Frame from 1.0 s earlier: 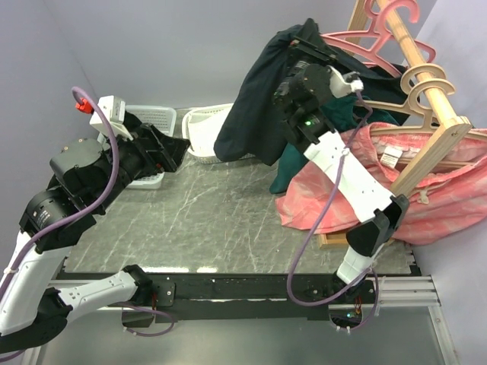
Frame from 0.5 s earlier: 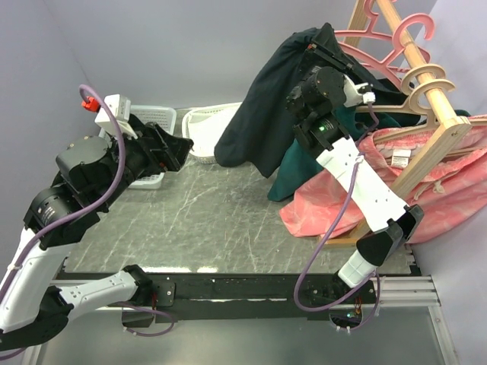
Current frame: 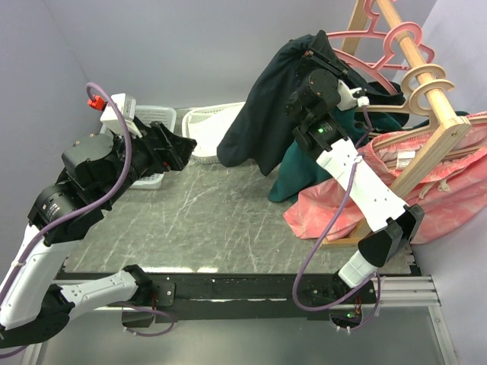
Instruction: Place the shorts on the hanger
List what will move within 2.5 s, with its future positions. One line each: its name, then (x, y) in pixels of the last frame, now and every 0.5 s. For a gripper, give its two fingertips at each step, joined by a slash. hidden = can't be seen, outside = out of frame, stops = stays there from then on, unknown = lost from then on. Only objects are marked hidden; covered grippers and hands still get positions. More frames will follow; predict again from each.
dark navy shorts: (295, 97) (298, 104) (308, 110) (320, 108) stops
pink patterned shorts: (399, 182) (395, 183) (387, 185) (385, 184) stops
teal shorts: (329, 148) (327, 145) (323, 138) stops
robot's left gripper: (168, 141)/(195, 141) (168, 141)/(196, 141) (163, 143)/(191, 142) (155, 146)/(182, 144) (167, 165)/(194, 162) (203, 209)/(228, 207)
robot's right gripper: (322, 33)/(319, 38) (304, 24)/(296, 47) (245, 25)/(251, 54) (197, 65)/(221, 83) (195, 177)/(224, 174) (239, 211)/(262, 209)

